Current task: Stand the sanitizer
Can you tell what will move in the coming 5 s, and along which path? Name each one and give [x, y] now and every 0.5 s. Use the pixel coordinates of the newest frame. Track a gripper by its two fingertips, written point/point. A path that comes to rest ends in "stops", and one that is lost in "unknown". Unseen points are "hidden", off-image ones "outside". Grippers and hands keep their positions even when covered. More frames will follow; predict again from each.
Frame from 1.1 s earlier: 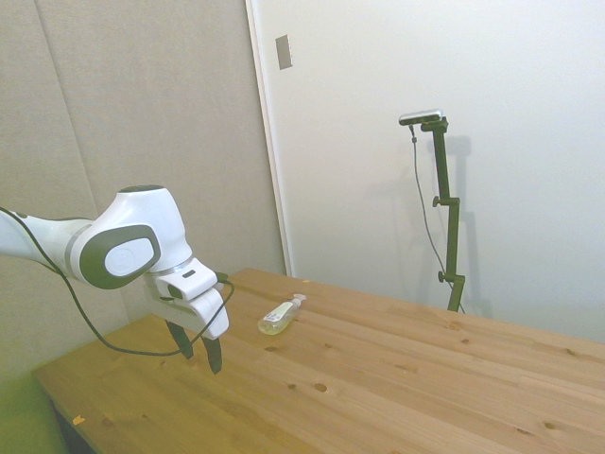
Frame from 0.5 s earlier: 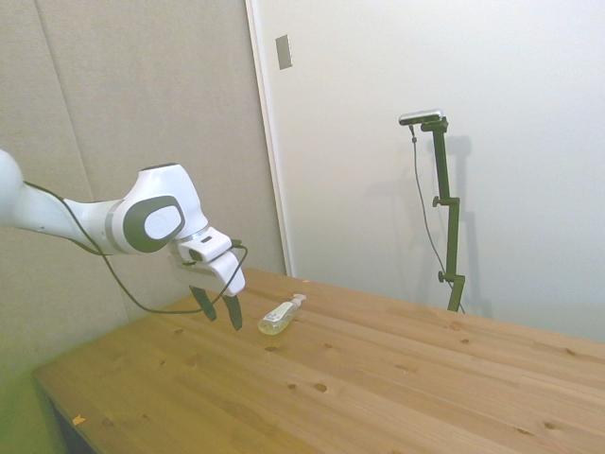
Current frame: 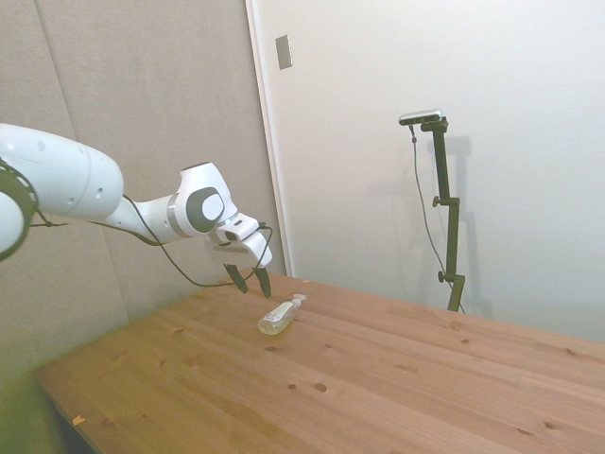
clear sanitizer pump bottle: [280, 317] [280, 317] [280, 317] [280, 317] [280, 317] [282, 316] [283, 309] [288, 288] [293, 296] [299, 301] [308, 297]
gripper: [267, 293]/[247, 289] [293, 291]/[275, 287] [306, 295]/[288, 291] [311, 304]/[293, 299] [308, 304]/[293, 299] [306, 308]/[299, 306] [306, 292]/[303, 290] [305, 260]/[302, 259] [305, 272]/[302, 271] [304, 284]/[302, 282] [310, 272]/[308, 270]

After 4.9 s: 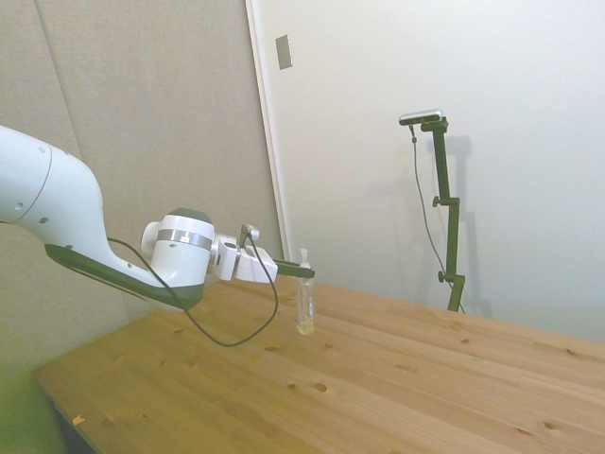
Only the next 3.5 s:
clear sanitizer pump bottle: [305, 298] [317, 291] [337, 288] [341, 298] [343, 303] stops
gripper: [309, 273]/[307, 271] [321, 268]/[319, 266] [341, 265]/[339, 263] [346, 276]/[344, 274] [345, 278]/[343, 277] [346, 279]/[341, 275] [335, 281]/[326, 272] [312, 287]/[300, 275]

